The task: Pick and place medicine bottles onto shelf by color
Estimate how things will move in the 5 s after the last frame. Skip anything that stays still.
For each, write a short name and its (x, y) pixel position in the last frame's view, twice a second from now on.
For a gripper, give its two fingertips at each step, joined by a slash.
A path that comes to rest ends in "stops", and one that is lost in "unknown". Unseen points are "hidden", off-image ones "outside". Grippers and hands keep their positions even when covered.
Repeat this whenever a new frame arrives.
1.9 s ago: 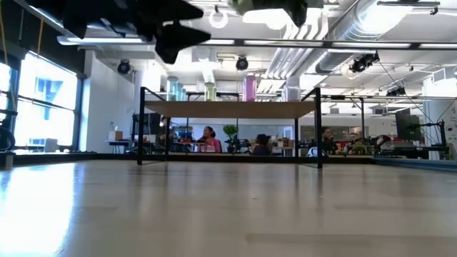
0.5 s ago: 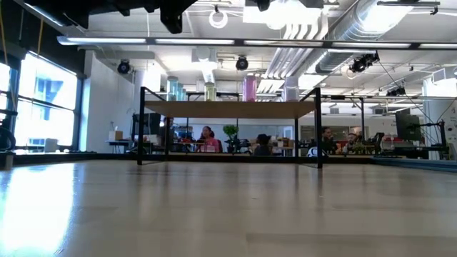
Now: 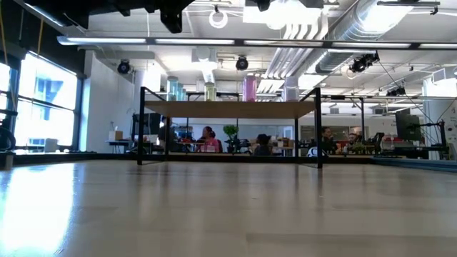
yellow medicine bottle: hidden (213, 5) (210, 25) (207, 45) (208, 39) (208, 33) (207, 29) (207, 35) (206, 45) (206, 57) (206, 59)
robot's left gripper: outside (214, 1)/outside (210, 49)/(210, 44) (211, 48)/(211, 43) (213, 38)/(212, 31) (213, 37)/(213, 30) (214, 32)/(214, 25) (213, 39)/(213, 33) (211, 47)/(212, 42) (211, 58)/(212, 54) (210, 62)/(212, 58)
robot's right gripper: outside (208, 3)/(212, 14) (233, 62)/(239, 69) (223, 48)/(227, 57) (217, 33)/(220, 44) (219, 39)/(219, 40) (216, 34)/(216, 35) (230, 27)/(230, 28) outside/(226, 3) outside/(216, 5) (203, 29)/(205, 36)

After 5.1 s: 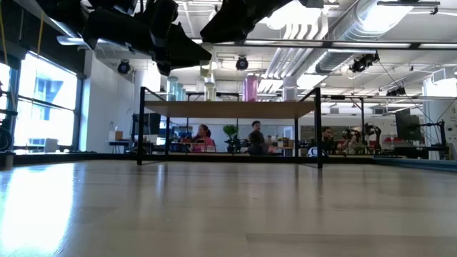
yellow medicine bottle: (206, 59) (206, 59) (206, 59) (207, 58) (207, 58) (211, 52) (214, 34) (204, 53) (200, 70) (199, 70) (203, 72)
robot's left gripper: (210, 62)/(212, 58) (210, 61)/(212, 57) (210, 59)/(212, 56) (210, 59)/(212, 56) (210, 60)/(213, 55) (209, 59)/(213, 52) (196, 49)/(199, 42) (179, 38)/(179, 28) (168, 50)/(168, 40) stops
robot's right gripper: (202, 35)/(204, 42) (204, 47)/(206, 53) (204, 47)/(206, 52) (204, 47)/(206, 52) (205, 47)/(206, 52) (209, 41)/(210, 45) (212, 25)/(213, 29) (198, 47)/(201, 51) (201, 64)/(204, 68) (198, 69)/(200, 73) (200, 60)/(203, 64)

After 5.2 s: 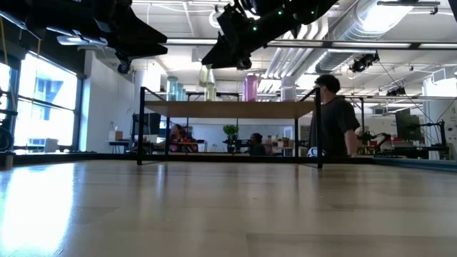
yellow medicine bottle: (205, 73) (206, 72) (208, 86) (206, 90) stops
robot's left gripper: (168, 50)/(168, 41) (168, 50)/(168, 41) (168, 50)/(168, 41) (168, 51)/(168, 41) (168, 51)/(168, 41) (168, 51)/(168, 41) (168, 51)/(168, 41) (167, 42)/(160, 28) (160, 12)/outside outside outside
robot's right gripper: (203, 64)/(207, 67) (204, 60)/(208, 63) (204, 73)/(208, 76) (203, 80)/(207, 82) (203, 79)/(207, 82) (203, 79)/(208, 81) (208, 69)/(212, 72) (232, 38)/(235, 42) (267, 44)/(269, 50) (323, 27)/(321, 36) (353, 33)/(348, 43)

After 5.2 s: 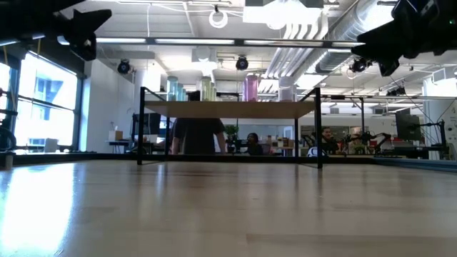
robot's left gripper: (111, 11)/outside (110, 44)/(99, 30) (111, 43)/(100, 31) (112, 44)/(101, 33) (112, 44)/(101, 32) (112, 44)/(101, 32) (112, 44)/(101, 32) (112, 44)/(101, 32) (112, 33)/(101, 19) (113, 28)/(101, 12) (114, 25)/(99, 4)
robot's right gripper: (356, 42)/(351, 52) (356, 50)/(351, 62) (328, 31)/(328, 40) (292, 33)/(297, 40) (275, 47)/(276, 48) (268, 77)/(268, 77) (275, 85)/(275, 85) (284, 81)/(284, 81) (280, 58)/(280, 58) (280, 36)/(280, 37) (298, 23)/(298, 24)

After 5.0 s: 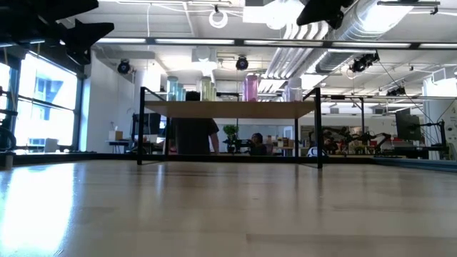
robot's left gripper: (114, 25)/(99, 4) (108, 16)/(103, 9) (102, 16)/(102, 16) stops
robot's right gripper: (298, 23)/(298, 24) (331, 16)/(330, 18) (347, 30)/(346, 32) (354, 39)/(353, 40) (353, 64)/(352, 65) stops

